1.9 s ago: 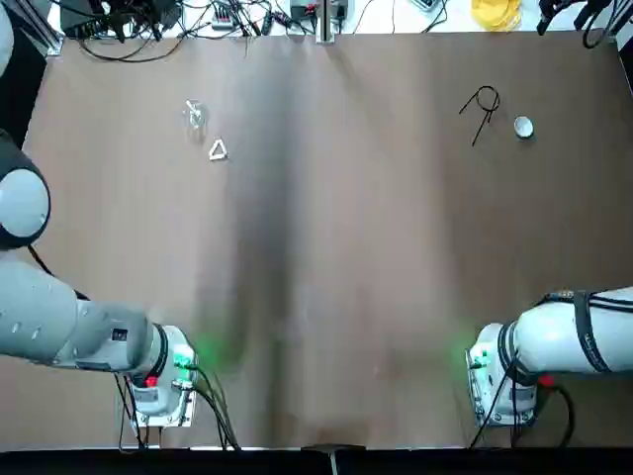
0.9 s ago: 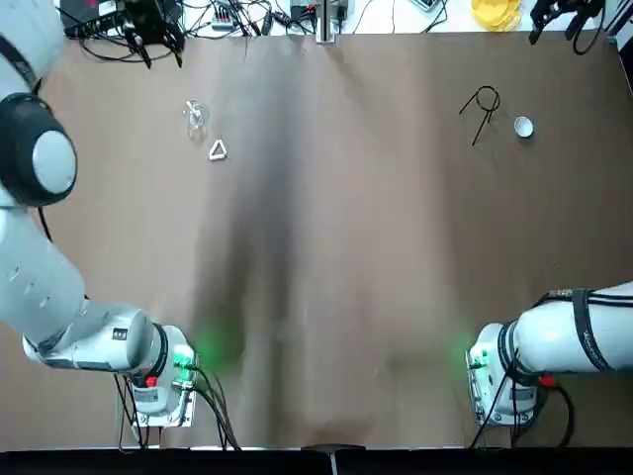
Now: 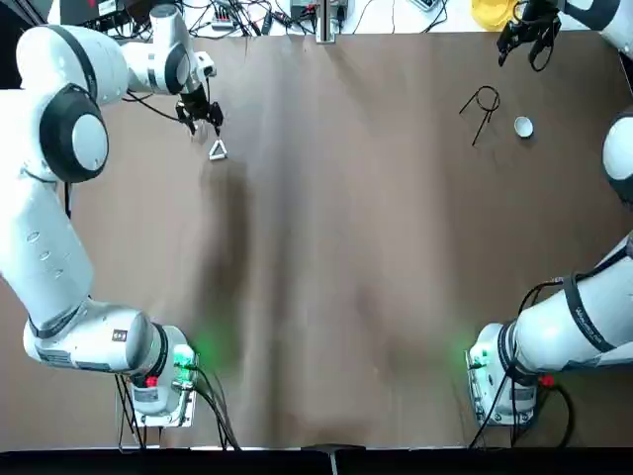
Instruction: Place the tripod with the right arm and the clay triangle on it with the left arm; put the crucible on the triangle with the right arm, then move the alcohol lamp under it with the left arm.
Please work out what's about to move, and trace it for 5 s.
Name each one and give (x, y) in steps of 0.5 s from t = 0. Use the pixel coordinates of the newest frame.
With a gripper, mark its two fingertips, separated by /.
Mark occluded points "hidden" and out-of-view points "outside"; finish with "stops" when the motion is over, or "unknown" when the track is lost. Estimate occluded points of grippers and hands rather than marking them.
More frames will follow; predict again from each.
black wire tripod: (483, 110) (483, 110) (483, 110) (483, 110) (483, 110) (482, 109) (481, 104) (462, 89) (415, 94) (369, 117) (346, 119)
white clay triangle: (219, 151) (219, 151) (219, 151) (218, 151) (217, 150) (215, 148) (216, 143) (213, 128) (209, 108) (215, 94) (227, 88)
left gripper: (194, 135)/(219, 136) (200, 135)/(221, 142) (203, 135)/(222, 145) (207, 141)/(219, 148) (211, 146)/(216, 149) (210, 145)/(214, 147) (210, 138)/(214, 140) (206, 125)/(210, 126) (201, 106)/(206, 105) (206, 96)/(211, 93) (216, 92)/(222, 88)
right gripper: (500, 66)/(531, 62) (501, 75)/(529, 74) (494, 87)/(510, 90) (492, 94)/(507, 96) (492, 101)/(503, 102) (493, 103)/(498, 105) (492, 101)/(496, 103) (474, 87)/(478, 89) (427, 90)/(431, 92) (379, 111)/(383, 112) (354, 117)/(358, 118)

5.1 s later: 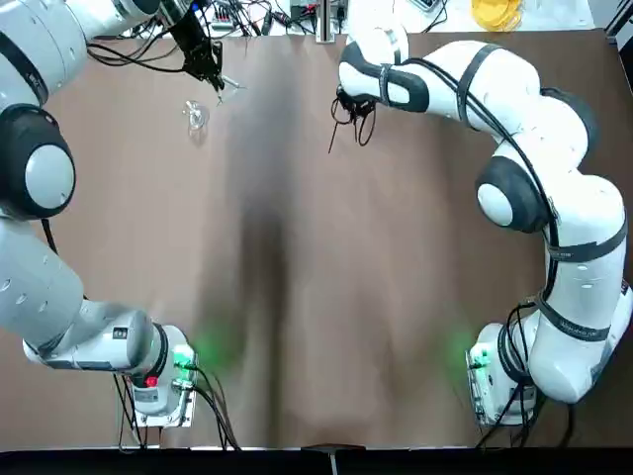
black wire tripod: (343, 119) (330, 128) (328, 137) (331, 141) stops
white clay triangle: (228, 87) (235, 81) (238, 83) (246, 91) (270, 100) (296, 109) (318, 118) (327, 124) (330, 128) stops
left gripper: (218, 91)/(224, 87) (225, 85)/(230, 81) (228, 86)/(233, 81) (237, 94)/(242, 89) (261, 103)/(266, 98) (288, 111)/(293, 108) (309, 120)/(313, 116) (318, 125)/(323, 121) (321, 129)/(326, 125) (321, 130)/(327, 126) (315, 126)/(330, 117)
right gripper: (351, 118)/(355, 119) (339, 128)/(344, 129) (337, 137)/(342, 138) (331, 134)/(347, 138) (351, 102)/(367, 110) (409, 68)/(426, 73) (465, 66)/(480, 69) (505, 82)/(519, 82) (521, 102)/(534, 101) (526, 115)/(537, 113) (526, 124)/(536, 122)

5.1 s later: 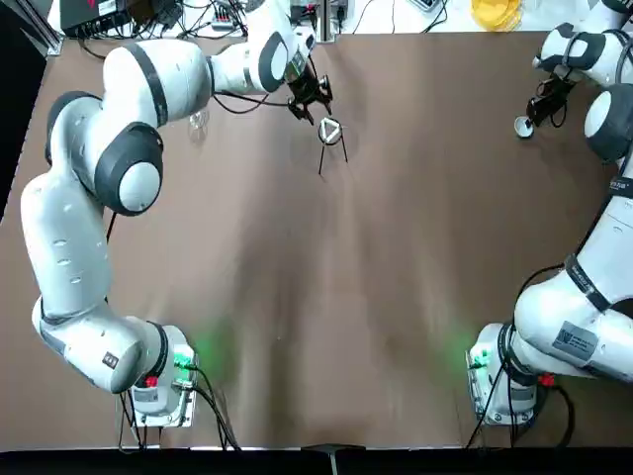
white crucible: (523, 128) (521, 127) (510, 121) (475, 103) (433, 85) (393, 97) (354, 110) (331, 119) (330, 122) stops
left gripper: (313, 125)/(330, 114) (258, 81)/(282, 66) (207, 72)/(231, 62) (170, 73)/(191, 69) (143, 76)/(159, 78) (146, 82)/(154, 74) (150, 87)/(148, 70) (158, 97)/(152, 75) (171, 114)/(167, 90) (181, 126)/(179, 102) (190, 131)/(187, 106)
right gripper: (526, 126)/(535, 125) (526, 127)/(530, 125) (515, 121)/(518, 119) (481, 103)/(484, 100) (439, 86)/(442, 83) (400, 99)/(403, 98) (360, 113)/(364, 113) (338, 122)/(342, 123) (335, 124)/(339, 126) stops

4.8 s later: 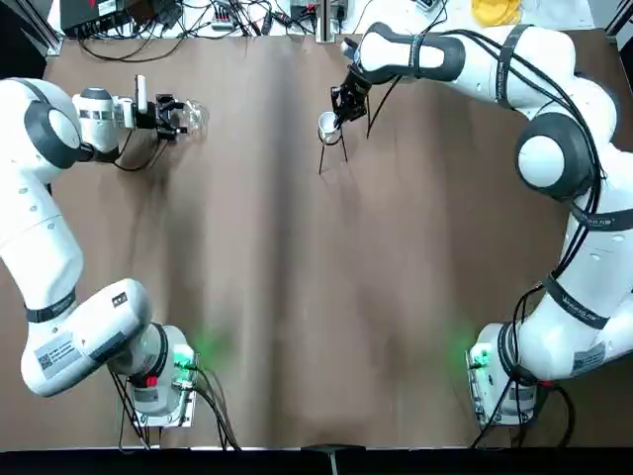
glass alcohol lamp: (196, 116) (195, 116) (197, 114) (204, 109) (221, 107) (262, 115) (298, 121) (303, 124) (309, 131) (311, 132) (313, 134)
left gripper: (187, 131)/(185, 106) (194, 131)/(191, 106) (201, 129)/(198, 105) (209, 124)/(207, 100) (226, 123)/(225, 98) (266, 133)/(270, 107) (301, 139)/(306, 112) (307, 142)/(311, 116) (313, 148)/(316, 121) (315, 150)/(318, 122) (317, 151)/(320, 124)
right gripper: (334, 126)/(338, 128) (334, 126)/(340, 128) (335, 123)/(342, 126) (339, 117)/(346, 121) (353, 105)/(361, 109) (397, 77)/(407, 79) (456, 50)/(468, 50) (504, 38)/(522, 36) (502, 38)/(533, 32) (503, 35)/(539, 28) (510, 30)/(545, 23)

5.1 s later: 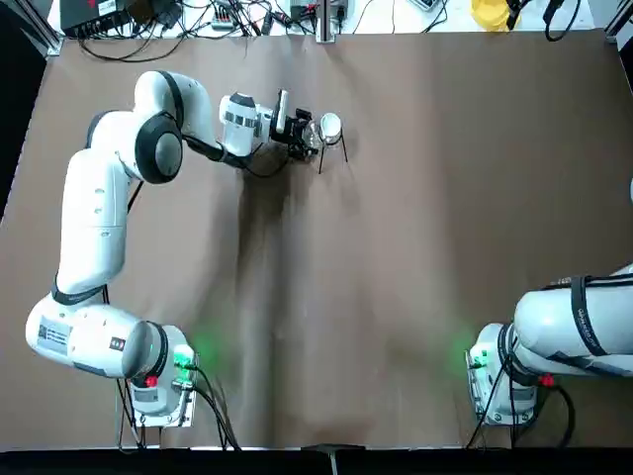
left gripper: (318, 151)/(320, 125) (319, 156)/(323, 129) (320, 158)/(323, 131) (319, 158)/(323, 129) (316, 156)/(320, 126) (312, 155)/(315, 125) (306, 152)/(308, 123) (304, 149)/(306, 120) (306, 146)/(307, 122) (309, 147)/(311, 126) (313, 150)/(315, 130)
right gripper: (510, 30)/(546, 23) (499, 24)/(535, 14) (507, 21)/(545, 12) (505, 19)/(542, 10) stops

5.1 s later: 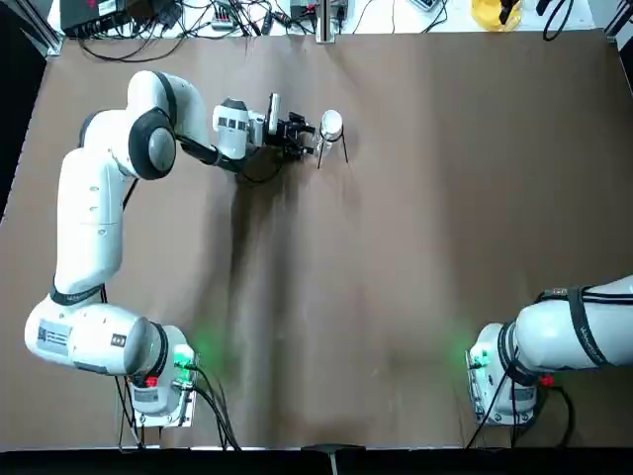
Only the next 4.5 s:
left gripper: (314, 151)/(315, 131) (318, 156)/(320, 134) (320, 158)/(323, 136) (320, 159)/(323, 138) (321, 160)/(324, 138) (321, 160)/(324, 138) (318, 156)/(321, 133) (313, 150)/(316, 126) (291, 132)/(292, 108) (261, 103)/(262, 91)
right gripper: (502, 24)/(540, 15) (502, 24)/(540, 15) (502, 24)/(540, 15) (503, 24)/(540, 15) (506, 23)/(543, 14) (509, 22)/(546, 14) (515, 21)/(553, 15) (522, 20)/(559, 17) (529, 23)/(566, 19) (529, 23)/(566, 19)

